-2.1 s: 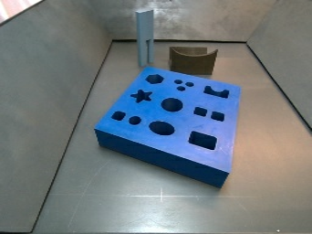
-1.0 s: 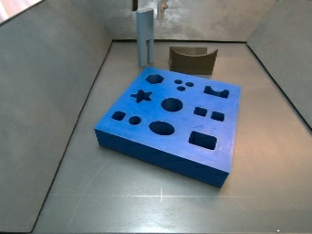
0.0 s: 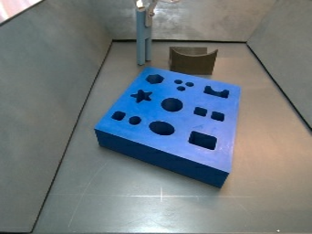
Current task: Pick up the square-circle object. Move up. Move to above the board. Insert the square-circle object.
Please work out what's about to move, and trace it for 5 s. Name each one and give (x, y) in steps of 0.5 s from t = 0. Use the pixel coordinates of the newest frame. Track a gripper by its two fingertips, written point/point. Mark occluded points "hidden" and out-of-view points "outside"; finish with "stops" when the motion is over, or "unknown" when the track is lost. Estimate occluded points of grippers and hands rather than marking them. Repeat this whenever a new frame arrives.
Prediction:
light blue square-circle peg: (144, 35) (142, 35) (142, 26) (144, 10) (147, 0) hidden (144, 0) (143, 0) (143, 0) (143, 0) (142, 4)
gripper: (151, 27)/(141, 23) (149, 27)/(139, 24) (149, 20)/(139, 17) outside outside outside outside outside outside outside outside

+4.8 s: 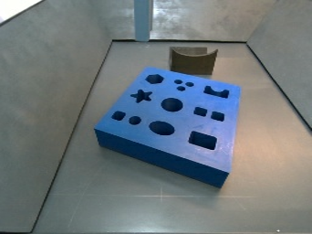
light blue square-circle peg: (142, 0) (141, 9) (139, 19) (138, 30) (137, 39) (134, 44) (130, 53) (127, 66) (123, 73) (123, 75) (125, 77)
gripper: outside outside outside (145, 9)/(136, 2) (139, 25)/(138, 16) (133, 29)/(138, 20) (125, 38)/(137, 29) (121, 53)/(134, 44) (118, 62)/(130, 51) (119, 65)/(130, 55) (121, 67)/(132, 57)

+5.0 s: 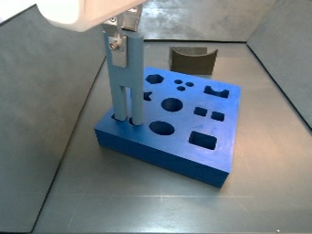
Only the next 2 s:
light blue square-circle peg: (125, 77) (122, 75) (120, 82) (117, 95) (117, 107)
gripper: (121, 67)/(132, 57) (117, 65)/(129, 55) (115, 69)/(127, 59) (112, 88)/(123, 76) (110, 103)/(122, 90)

